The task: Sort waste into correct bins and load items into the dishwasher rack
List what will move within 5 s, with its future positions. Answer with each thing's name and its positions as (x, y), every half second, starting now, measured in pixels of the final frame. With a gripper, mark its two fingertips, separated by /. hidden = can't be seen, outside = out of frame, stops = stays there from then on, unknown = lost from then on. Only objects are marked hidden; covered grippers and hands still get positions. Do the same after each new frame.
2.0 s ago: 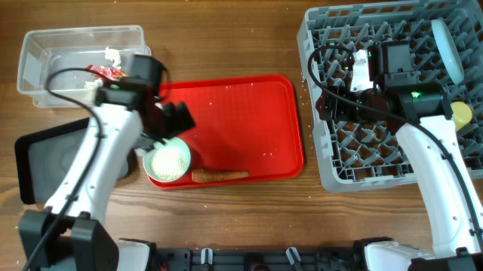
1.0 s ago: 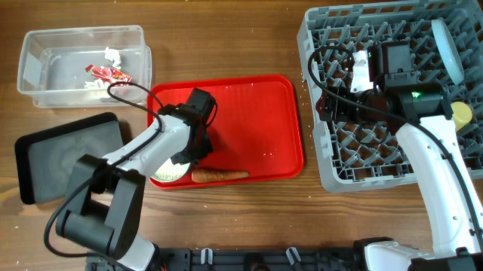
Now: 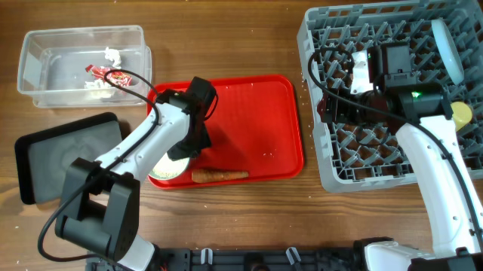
pale green bowl: (166, 157) (159, 158) (106, 151) (95, 145) (99, 138) (92, 133) (83, 129) (112, 126) (197, 100) (226, 126) (227, 127)
white rice: (168, 161) (161, 161) (106, 154) (91, 151) (92, 164) (93, 164) (94, 160) stops
robot's left gripper: (189, 154)/(189, 154) (181, 152)/(181, 152) (123, 133)/(123, 133) (105, 127)/(105, 127) (100, 124)/(100, 124) (100, 120)/(100, 120) (85, 119)/(85, 119) (113, 114)/(113, 114) (210, 99)/(210, 99) (247, 123)/(247, 123) (195, 115)/(221, 111)

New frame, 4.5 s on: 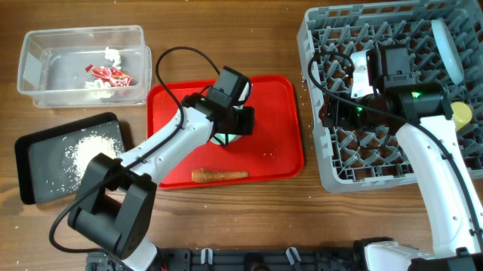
pale green bowl: (226, 126) (227, 127) (228, 128) (229, 129) (365, 101) (471, 81) (457, 92) (440, 90) (446, 87) (424, 92) (405, 101)
robot's left gripper: (247, 123)/(247, 123) (195, 115)/(221, 111) (117, 130)/(150, 109) stops
robot's right gripper: (321, 114)/(351, 118) (315, 101)/(348, 104) (238, 115)/(265, 113) (248, 127)/(253, 127) (290, 85)/(291, 85) outside (464, 105)/(464, 105) (438, 106)/(440, 106) (454, 96)/(454, 97) (442, 107)/(442, 107) (390, 102)/(419, 101)

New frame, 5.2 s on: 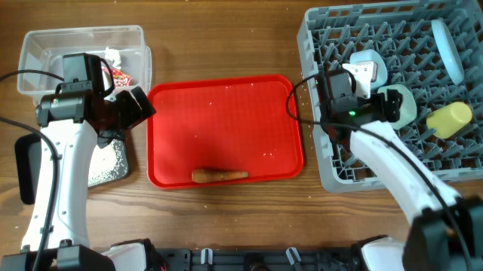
orange carrot: (219, 176) (219, 176) (219, 176) (219, 175) (216, 167) (204, 160) (123, 142) (82, 159) (80, 164) stops
robot's left gripper: (119, 130)/(152, 109) (128, 141)/(160, 119) (207, 178)/(229, 147) (210, 184)/(230, 154) (207, 167)/(216, 153) (190, 155)/(195, 148) (100, 140)/(103, 131) (63, 170)/(64, 161) (65, 177)/(67, 156) (120, 125)/(149, 108) (138, 152)/(175, 141)
robot's right gripper: (364, 99)/(401, 98) (297, 115)/(334, 105) (315, 122)/(355, 120) (317, 125)/(357, 123) (317, 126)/(358, 124) (317, 126)/(357, 124) (317, 126)/(357, 124) (317, 126)/(357, 124) (317, 126)/(357, 124) (291, 110)/(327, 103) (310, 137)/(349, 135)

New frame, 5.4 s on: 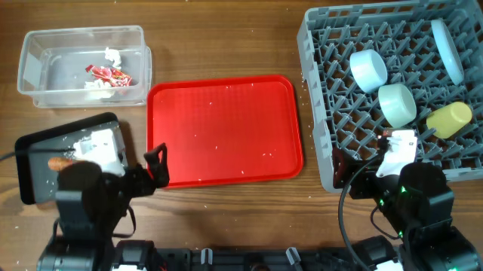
robot's left gripper: (123, 152)/(164, 146) (122, 154)/(163, 148) (122, 155)/(163, 149) (122, 155)/(163, 149) (122, 155)/(163, 149) (122, 155)/(163, 149) (114, 161)/(155, 154) (122, 143)/(160, 139) (125, 145)/(161, 141) stops
robot's right gripper: (334, 149)/(377, 147) (335, 148)/(377, 147) (341, 137)/(383, 133) (334, 141)/(376, 135) (331, 143)/(372, 136) stops

